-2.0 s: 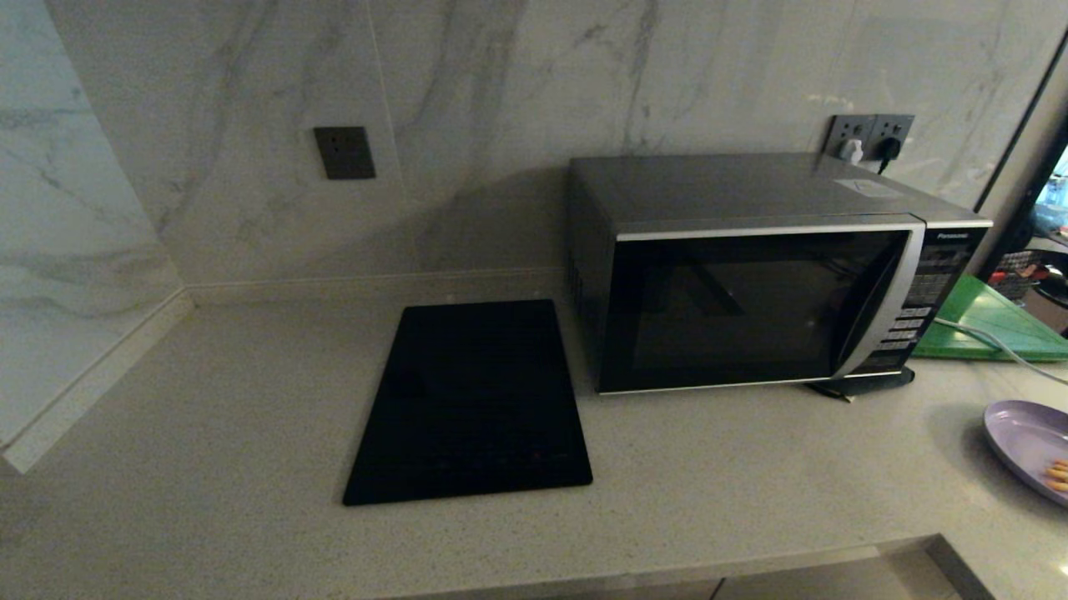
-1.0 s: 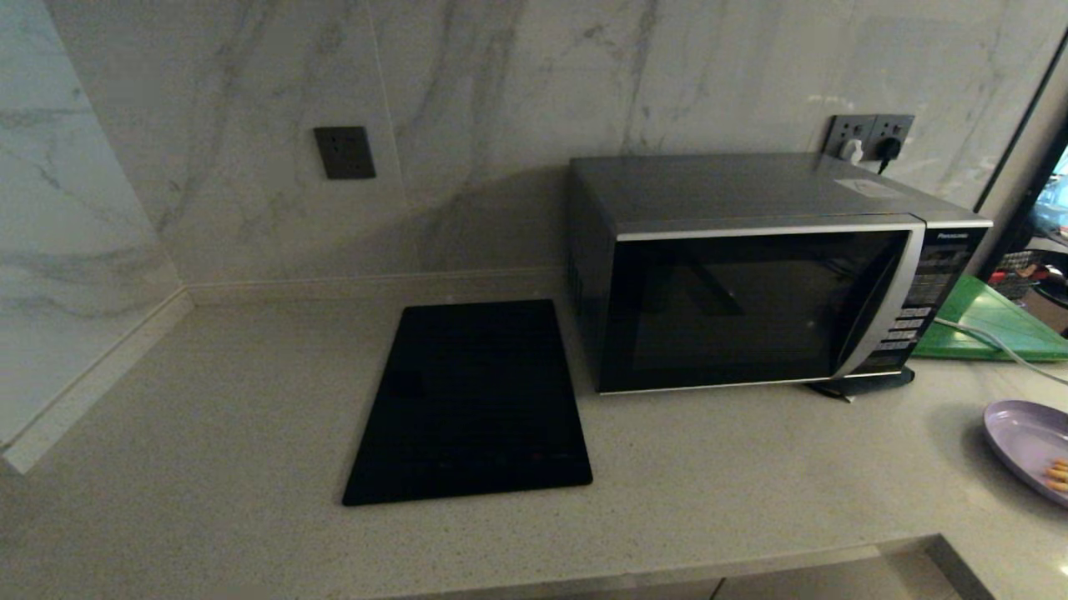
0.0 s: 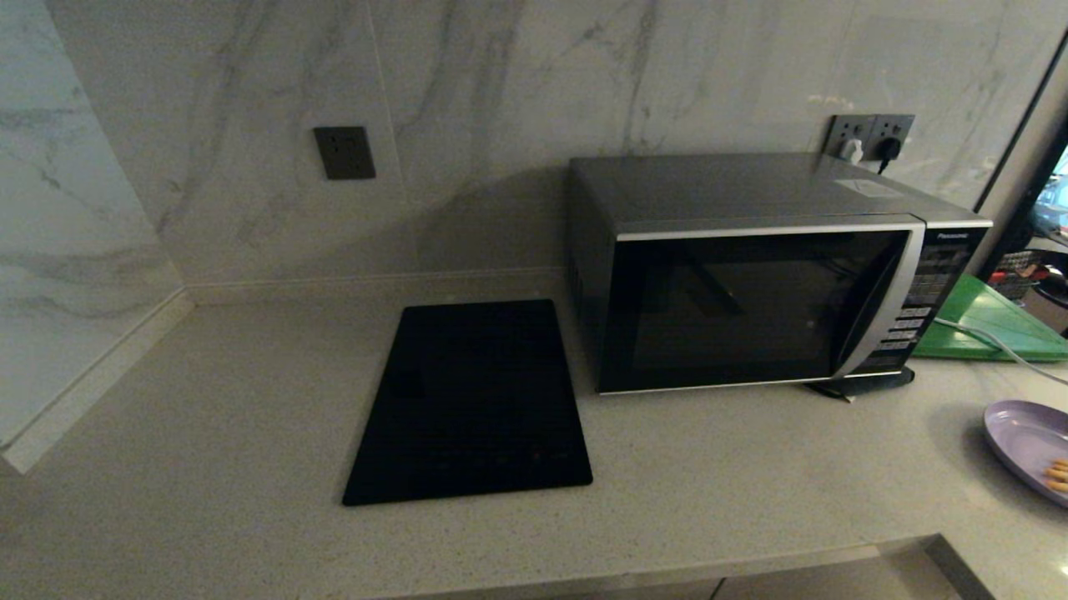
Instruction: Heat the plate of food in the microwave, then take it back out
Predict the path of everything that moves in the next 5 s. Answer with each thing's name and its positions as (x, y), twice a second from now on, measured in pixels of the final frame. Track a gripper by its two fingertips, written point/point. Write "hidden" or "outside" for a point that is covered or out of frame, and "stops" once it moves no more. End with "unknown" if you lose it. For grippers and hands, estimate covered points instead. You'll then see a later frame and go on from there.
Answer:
robot's right gripper: outside outside outside outside outside outside outside (1060, 358)/(1064, 359) (944, 335)/(1028, 345) (958, 328)/outside (882, 328)/(985, 363)

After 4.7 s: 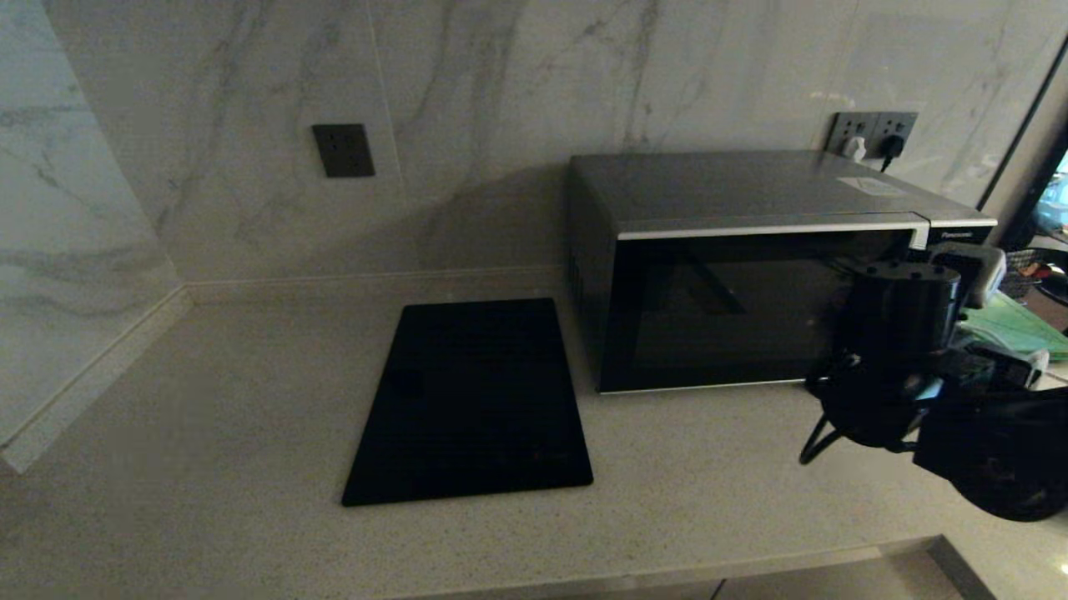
robot's right gripper: (928, 327)/(1040, 358) (870, 336)/(974, 371) (879, 300)/(980, 337) (891, 298)/(989, 338) (938, 283)/(1030, 328) (942, 286)/(1034, 330) (901, 294)/(989, 332) (869, 305)/(951, 340) (881, 307)/(958, 342) (896, 310)/(973, 345) (896, 312)/(974, 346)

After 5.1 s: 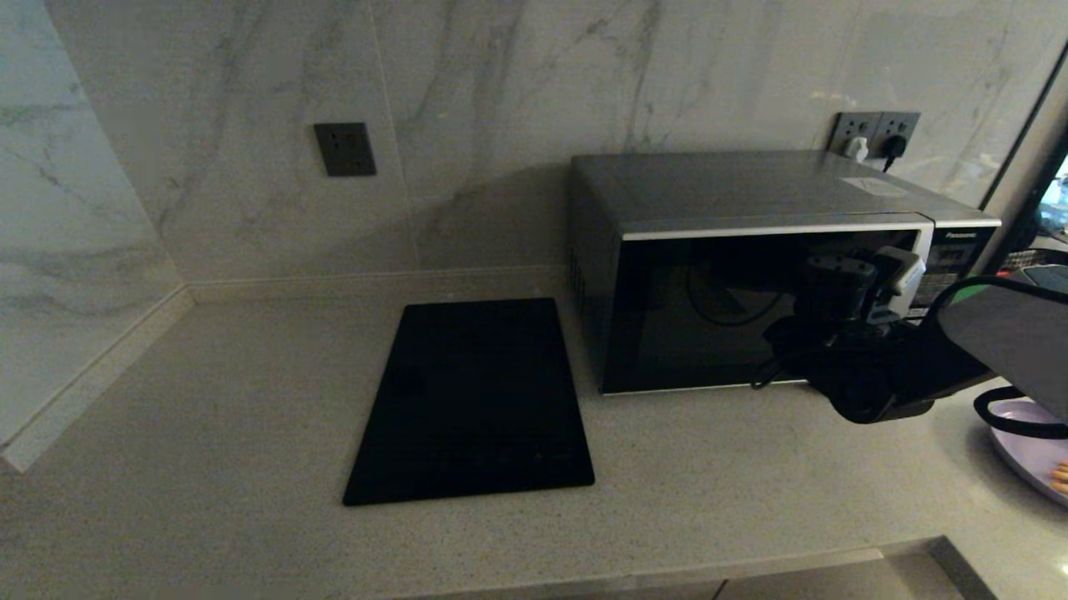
microwave door: (748, 307) (751, 307) (755, 307) (760, 308) (765, 312) (771, 315) stops
robot's right gripper: (897, 312)/(975, 347) (893, 314)/(972, 348) (903, 315)/(954, 337) (914, 322)/(942, 334) (916, 331)/(939, 341) (919, 337)/(933, 343) (917, 346)/(941, 356) (883, 331)/(952, 357) (834, 300)/(928, 332) (907, 247)/(1019, 265) (1021, 228)/(1027, 228)

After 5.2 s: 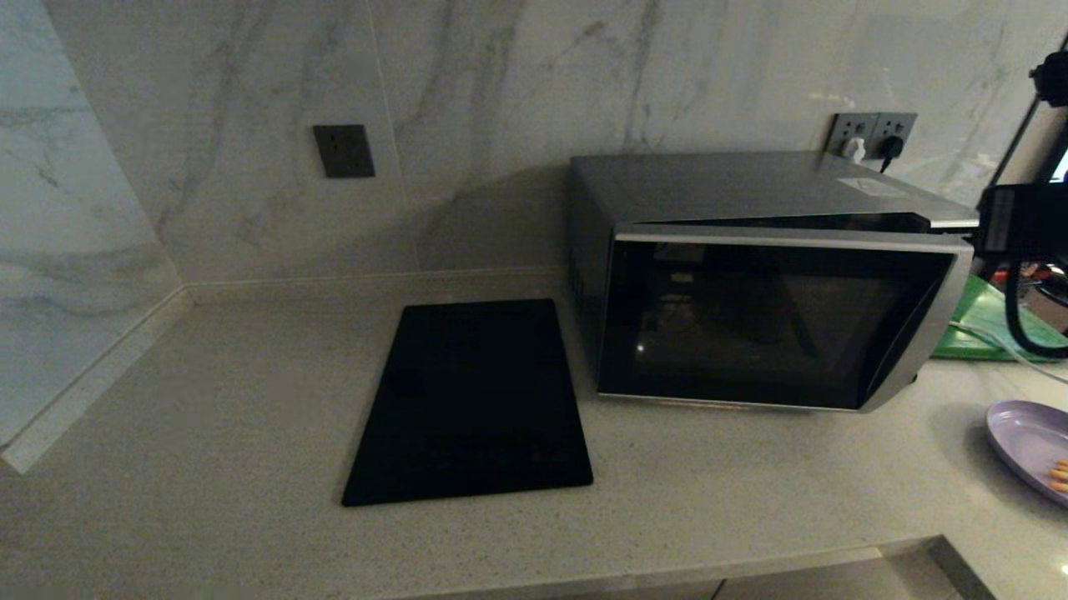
microwave door: (776, 317) (776, 317) (776, 317) (776, 317) (776, 317) (776, 317) (777, 318) (781, 322) (791, 334) (802, 346) (817, 370)
robot's right gripper: (1044, 222)/(1048, 222) outside (968, 204)/(972, 203) (894, 201)/(897, 202) (917, 203)/(919, 203) (920, 212)/(922, 212) (920, 225)/(922, 225) (931, 235)/(933, 236) (946, 263)/(949, 264) (960, 284)/(963, 285) (965, 305)/(968, 306)

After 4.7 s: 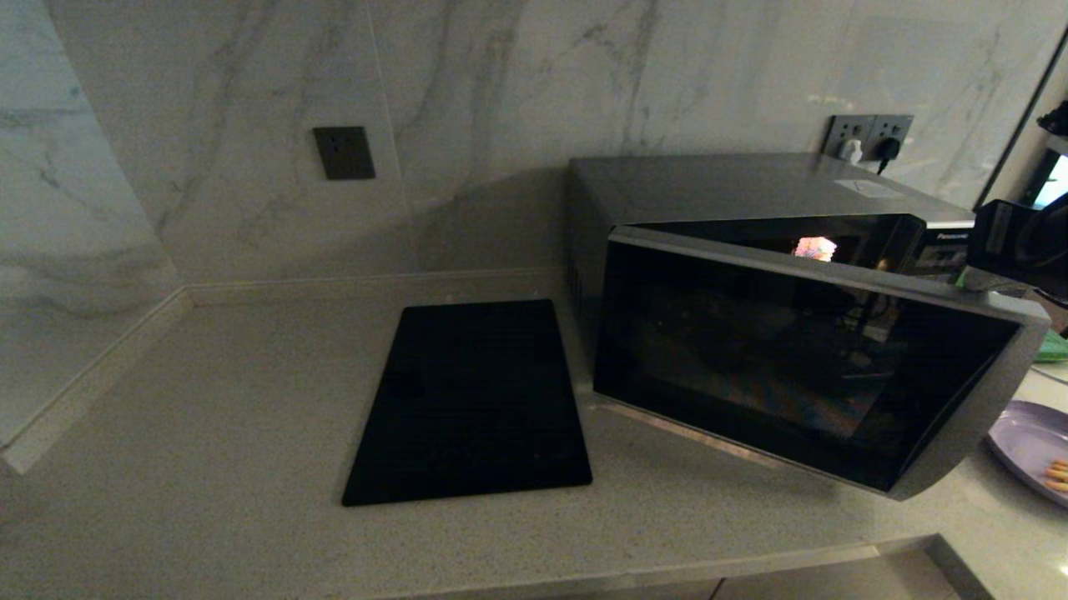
microwave door: (811, 357) (822, 382) (831, 404) (829, 410) (828, 412) (828, 412) (828, 412) (821, 416) (800, 428) (779, 441) (760, 447)
robot's right gripper: (966, 298)/(969, 299) (951, 310)/(954, 311) (956, 347)/(960, 348) (970, 381)/(973, 382) (1001, 454)/(1004, 456) (1033, 376)/(1036, 378) (981, 340)/(984, 342) (964, 355)/(968, 356) (949, 384)/(952, 386) (933, 413)/(936, 414) (887, 447)/(890, 448)

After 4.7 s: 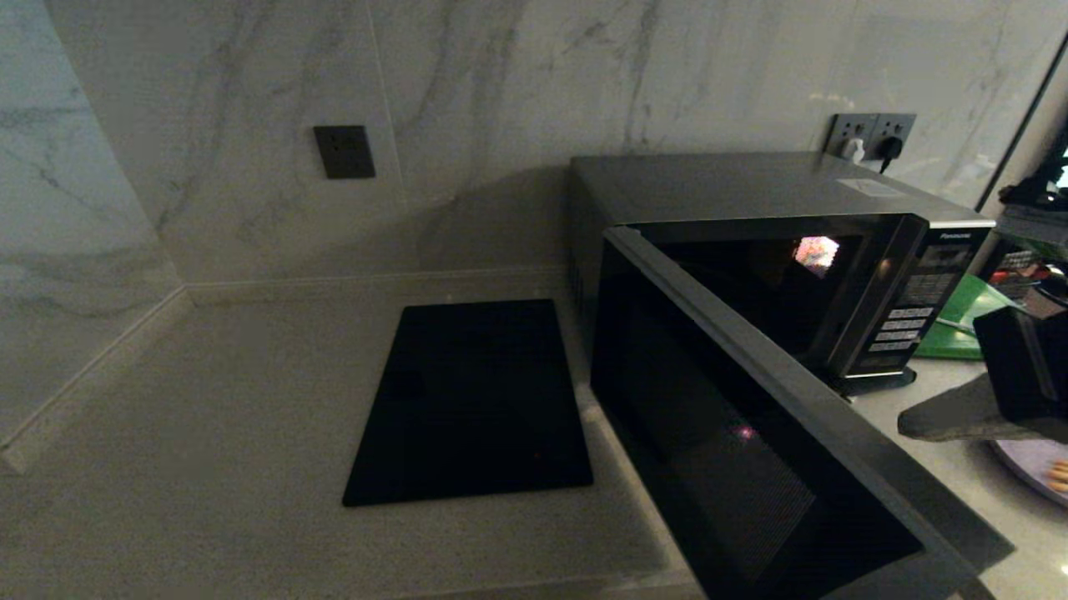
microwave door: (769, 447) (751, 448) (733, 450) (679, 445) (674, 443) stops
robot's right gripper: (918, 431)/(921, 432) (849, 440)/(852, 441) (829, 439)/(831, 439) (822, 442)/(825, 443) (906, 374)/(909, 376) outside outside outside outside outside outside

